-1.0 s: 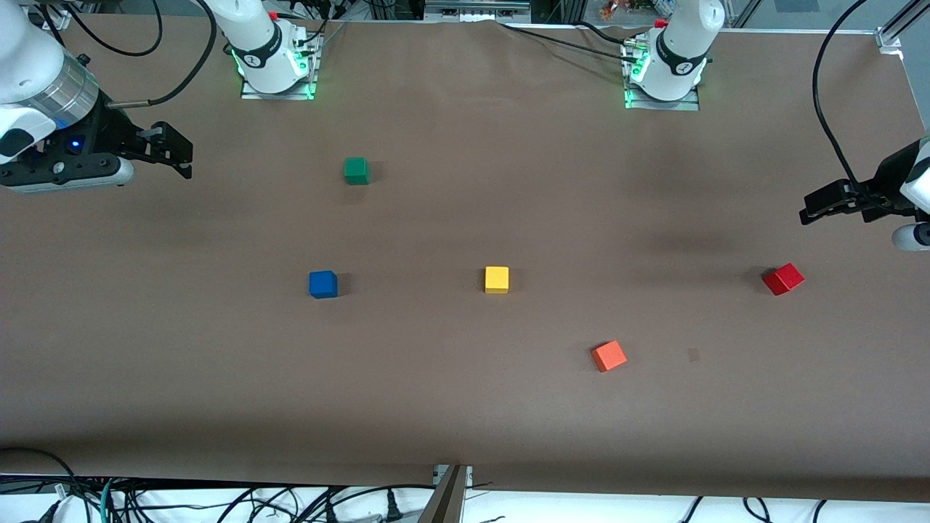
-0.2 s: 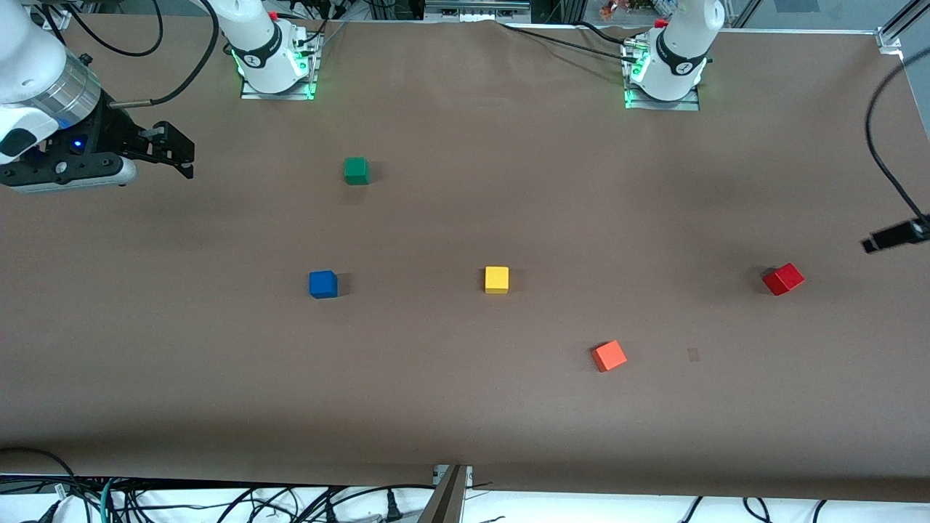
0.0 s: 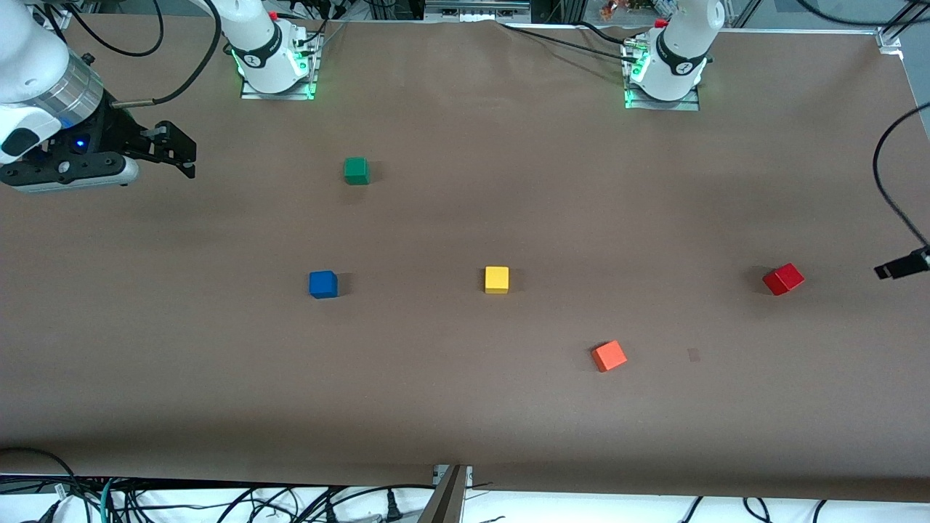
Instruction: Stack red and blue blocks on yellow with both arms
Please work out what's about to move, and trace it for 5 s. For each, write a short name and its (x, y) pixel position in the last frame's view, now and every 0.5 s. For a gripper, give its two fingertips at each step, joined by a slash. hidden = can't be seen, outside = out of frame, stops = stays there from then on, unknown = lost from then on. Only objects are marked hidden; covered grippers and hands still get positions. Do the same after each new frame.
red block: (785, 279) (785, 279) (785, 279) (785, 279) (771, 282) (739, 291) (618, 288) (523, 281) (500, 276) stops
robot's left gripper: (880, 272)/(924, 255) (818, 304)/(848, 286) (784, 293)/(811, 274) (773, 288)/(799, 270) (786, 285)/(804, 277) (756, 291)/(780, 288) (599, 286)/(626, 285) (503, 276)/(528, 278) (482, 273)/(505, 276) stops
robot's right gripper: (129, 182)/(190, 175) (132, 181)/(193, 174) (132, 181)/(193, 174) (132, 181)/(193, 174) (139, 187)/(199, 179) (171, 204)/(229, 194) (205, 237)/(256, 228) (240, 259)/(284, 253) (293, 284)/(332, 284) (305, 291)/(336, 291) (321, 281)/(342, 281)

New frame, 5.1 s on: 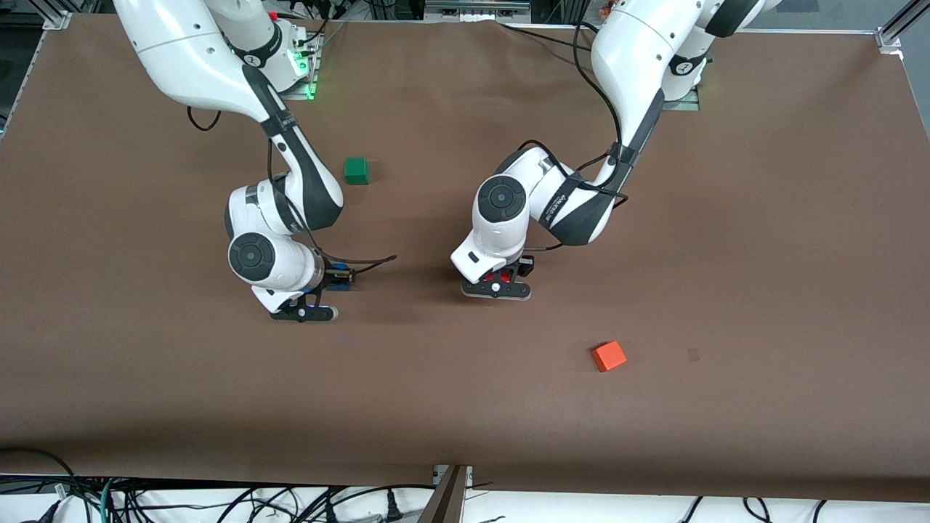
blue block: (337, 278) (348, 266) (417, 260) (486, 254) (492, 256) stops
robot's left gripper: (484, 274)/(508, 276) (489, 277)/(531, 278) (618, 315)/(668, 301) (746, 301)/(798, 282) (805, 245)/(865, 235) (788, 211)/(845, 204) stops
robot's right gripper: (324, 280)/(346, 280) (332, 270)/(357, 270) (394, 258)/(419, 260) (470, 248)/(494, 252) (483, 254)/(507, 258) (485, 259)/(509, 261) (485, 263)/(509, 264) (483, 264)/(512, 265) (480, 264)/(516, 264) (467, 264)/(510, 267) (382, 244)/(432, 253)

